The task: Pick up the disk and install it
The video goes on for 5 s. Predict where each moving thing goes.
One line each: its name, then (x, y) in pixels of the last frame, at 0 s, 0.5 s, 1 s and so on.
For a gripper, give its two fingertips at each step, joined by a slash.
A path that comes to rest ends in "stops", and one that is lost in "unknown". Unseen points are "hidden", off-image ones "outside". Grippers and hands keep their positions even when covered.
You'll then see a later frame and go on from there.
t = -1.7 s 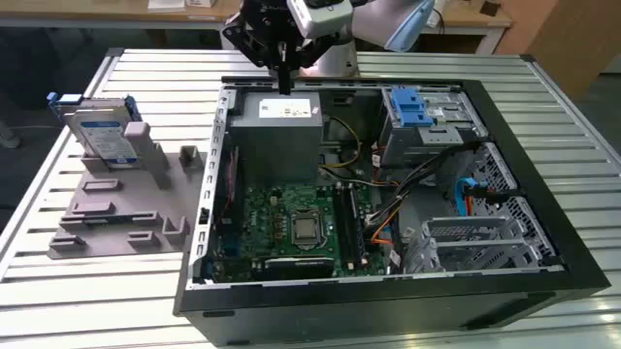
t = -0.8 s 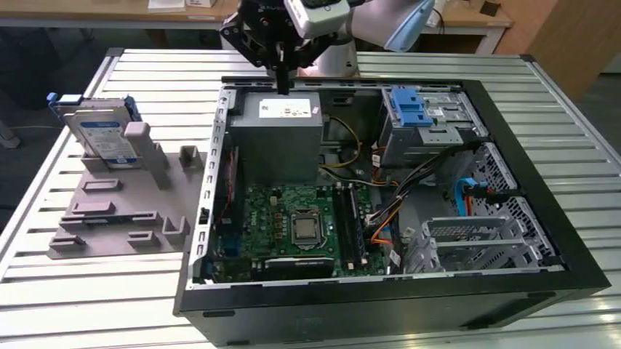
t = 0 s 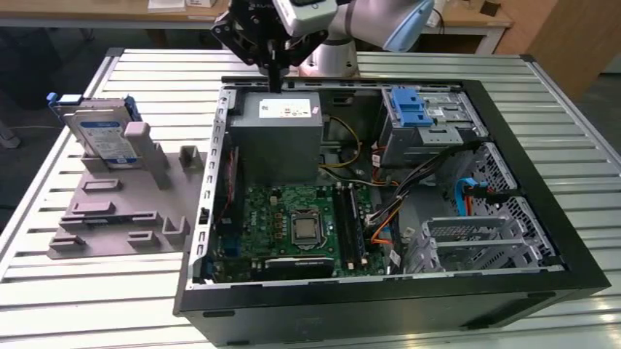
gripper: (280, 90)/(279, 90) (274, 88)/(273, 88) (268, 86)/(267, 86) (264, 83)/(264, 83) (261, 81)/(260, 81) (257, 81)/(257, 81) (253, 81)/(253, 81) (247, 81)/(247, 81) (239, 81)/(239, 81) (231, 81)/(230, 81) (223, 81)/(223, 81)

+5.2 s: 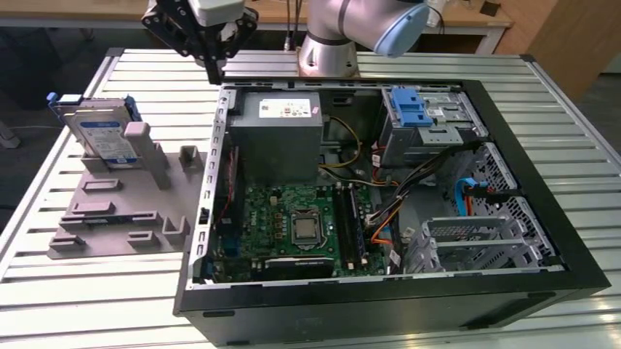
gripper: (221, 82)/(221, 82) (218, 82)/(217, 82) (215, 82)/(215, 82) (212, 83)/(212, 83) (209, 83)/(209, 83) (204, 83)/(203, 83) (197, 83)/(197, 83) (190, 83)/(190, 83) (182, 81)/(181, 81) (171, 80)/(171, 80) (167, 80)/(167, 80)

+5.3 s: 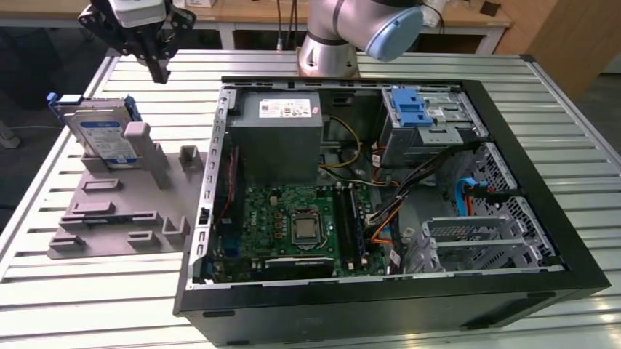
gripper: (167, 80)/(166, 80) (158, 80)/(158, 80) (150, 81)/(149, 81) (141, 82)/(141, 82) (133, 83)/(132, 83) (132, 83)/(131, 83) (128, 83)/(127, 83) (120, 83)/(120, 83) (110, 83)/(110, 83) (104, 80)/(104, 80) (104, 80)/(103, 80)

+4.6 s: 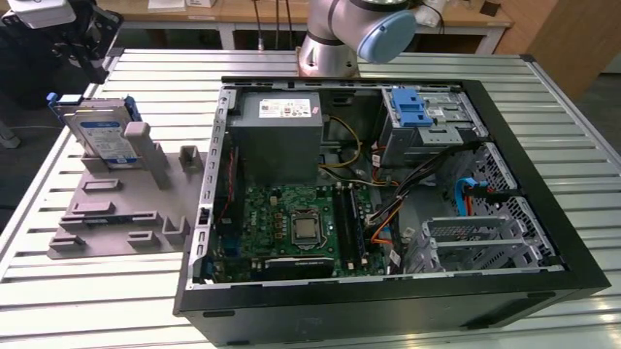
gripper: (104, 80)/(103, 80) (103, 80)/(103, 80) (98, 80)/(98, 80) (92, 81)/(91, 81) (85, 81)/(85, 81) (78, 81)/(78, 81) (72, 82)/(71, 82) (67, 82)/(66, 82) stops

